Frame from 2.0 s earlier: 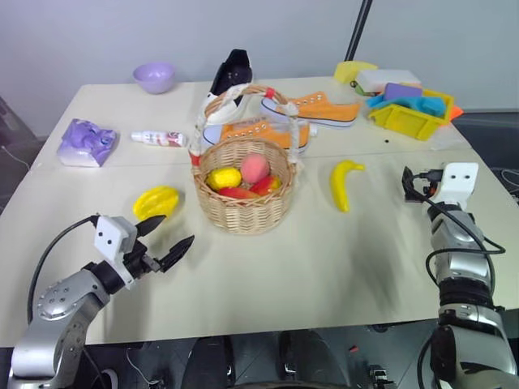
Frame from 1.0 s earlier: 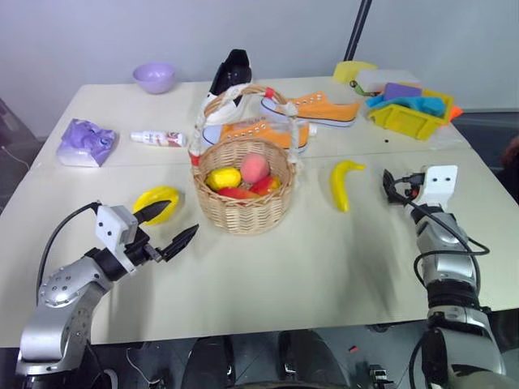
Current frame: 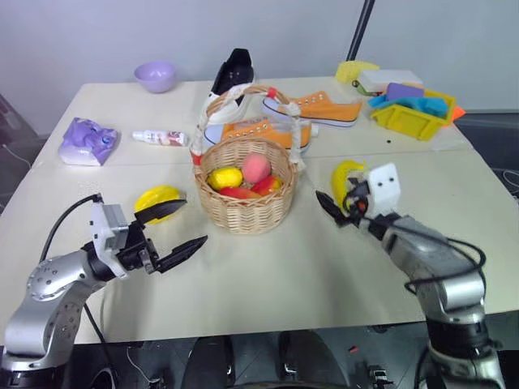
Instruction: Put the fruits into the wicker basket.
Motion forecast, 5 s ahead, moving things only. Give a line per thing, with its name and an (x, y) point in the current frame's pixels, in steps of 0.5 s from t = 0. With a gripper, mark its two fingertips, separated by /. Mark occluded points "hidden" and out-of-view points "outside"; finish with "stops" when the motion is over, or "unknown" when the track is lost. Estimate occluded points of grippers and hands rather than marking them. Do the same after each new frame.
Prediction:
yellow banana: (341, 183) (341, 183) (341, 183) (341, 181) (349, 182) (318, 190) (281, 190) (241, 148) (234, 170) (239, 173) (239, 173)
left gripper: (187, 201)/(208, 235) (198, 205)/(219, 239) (198, 206)/(220, 240) (200, 203)/(221, 238) (203, 199)/(224, 234) (194, 194)/(218, 225) (186, 190)/(212, 217) (182, 194)/(210, 221) (181, 190)/(210, 216) (162, 189)/(195, 210) (155, 192)/(179, 204)
right gripper: (315, 190)/(349, 177) (324, 193)/(358, 183) (324, 190)/(357, 185) (333, 195)/(349, 194) (344, 199)/(357, 196) (320, 215)/(334, 206) (293, 222)/(308, 207) (248, 173)/(264, 159) (238, 178)/(254, 157) (286, 192)/(304, 163) (289, 215)/(308, 180)

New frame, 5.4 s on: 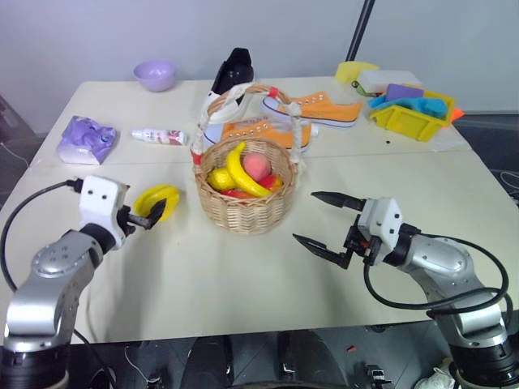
yellow banana: (239, 173) (239, 173) (239, 173) (239, 173) (243, 172) (247, 170) (247, 170) (247, 170) (252, 168) (316, 156) (471, 165)
yellow starfruit: (157, 204) (155, 206) (153, 208) (151, 210) (196, 194) (238, 177) (229, 178) (228, 178) (232, 176) (293, 157) (437, 156)
wicker basket: (245, 176) (245, 176) (245, 176) (245, 176) (245, 176) (245, 176) (245, 176) (245, 176) (251, 174) (315, 159) (459, 169)
pink peach: (255, 168) (255, 168) (255, 168) (255, 168) (256, 168) (259, 168) (259, 168) (259, 168) (263, 166) (329, 157) (485, 176)
left gripper: (150, 194)/(166, 199) (149, 196)/(167, 201) (153, 199)/(171, 211) (157, 203)/(174, 220) (197, 181)/(220, 202) (234, 158)/(259, 181) (162, 182)/(191, 206) (157, 187)/(185, 214) (167, 185)/(194, 215) (187, 178)/(211, 208) (236, 160)/(250, 193)
right gripper: (292, 234)/(311, 194) (290, 232)/(307, 190) (290, 225)/(309, 185) (290, 219)/(310, 179) (295, 207)/(319, 172) (299, 195)/(327, 164) (301, 175)/(333, 153) (278, 160)/(308, 142) (285, 148)/(304, 139) (359, 144)/(369, 141) (505, 189)/(515, 183)

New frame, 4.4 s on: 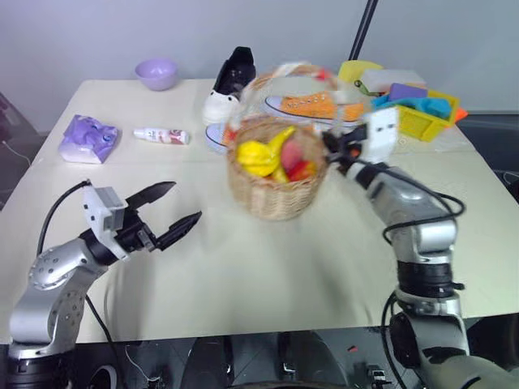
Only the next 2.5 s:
yellow banana: (278, 155) (470, 160) (474, 184) (467, 192) (464, 191) (461, 190)
yellow starfruit: (257, 158) (435, 153) (444, 169) (442, 178) (439, 178) (437, 177)
wicker basket: (279, 157) (459, 165) (459, 186) (455, 193) (457, 189) (459, 186)
pink peach: (289, 154) (486, 170) (483, 200) (477, 208) (474, 207) (473, 206)
left gripper: (176, 182)/(202, 211) (233, 159)/(247, 192) (248, 165)/(259, 199) (245, 172)/(258, 204) (199, 171)/(222, 197) (154, 173)/(187, 192)
right gripper: (323, 134)/(332, 131) (506, 184)/(516, 180) (500, 208)/(513, 196) (491, 215)/(508, 195) (381, 199)/(407, 176) (307, 192)/(333, 165)

